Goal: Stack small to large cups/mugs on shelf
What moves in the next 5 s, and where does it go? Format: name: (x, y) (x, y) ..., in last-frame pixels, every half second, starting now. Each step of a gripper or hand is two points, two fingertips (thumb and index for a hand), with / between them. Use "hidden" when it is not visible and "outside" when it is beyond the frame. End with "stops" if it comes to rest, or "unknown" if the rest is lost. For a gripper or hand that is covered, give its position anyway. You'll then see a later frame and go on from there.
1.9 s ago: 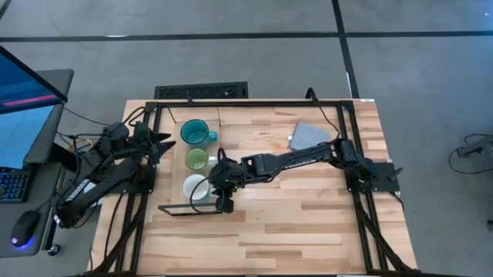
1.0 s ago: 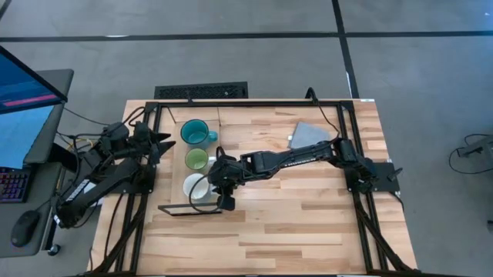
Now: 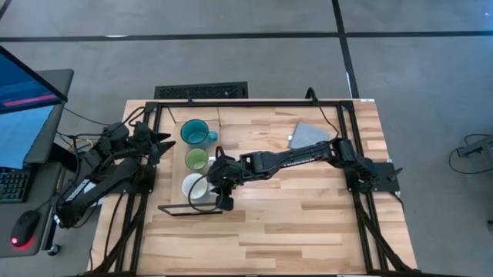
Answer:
robot's left gripper: (170, 136)/(175, 143) (170, 136)/(175, 143) (170, 136)/(175, 143) (170, 136)/(175, 143) (170, 136)/(175, 143) (170, 136)/(175, 143) (170, 136)/(175, 143) (170, 136)/(175, 143) (170, 135)/(175, 142) (170, 128)/(174, 135) (166, 117)/(171, 126)
robot's right gripper: (212, 191)/(212, 187) (211, 192)/(212, 186) (209, 193)/(210, 182) (208, 192)/(208, 182) (208, 191)/(208, 180) (207, 191)/(207, 180) (214, 193)/(215, 183) (230, 193)/(232, 184) (240, 170)/(242, 159) (254, 147)/(255, 135) (279, 129)/(278, 118)

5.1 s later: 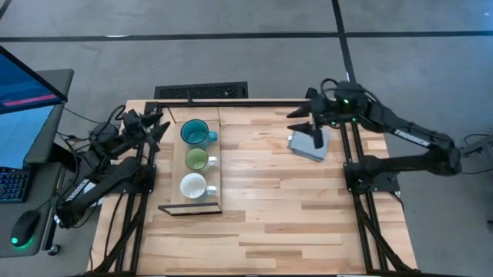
robot's left gripper: (164, 115)/(170, 123) (164, 120)/(171, 127) (169, 120)/(174, 128) (171, 122)/(177, 129) (177, 123)/(182, 130) stops
robot's right gripper: (285, 128)/(284, 117) (299, 136)/(298, 126) (301, 142)/(300, 133) (306, 145)/(305, 136) (311, 147)/(310, 137) (317, 149)/(316, 139) (316, 149)/(315, 139) (312, 150)/(312, 140) (308, 152)/(308, 144) (310, 142)/(312, 134) (310, 142)/(312, 134)

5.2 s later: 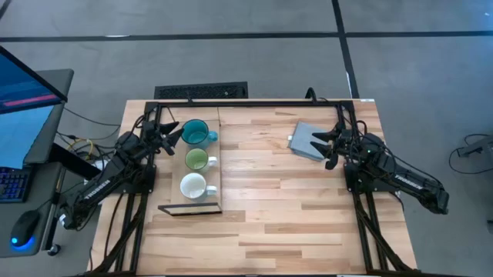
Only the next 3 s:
human hand: outside outside outside outside (0, 261)/(3, 248) (2, 244)/(18, 221) (4, 243)/(15, 225)

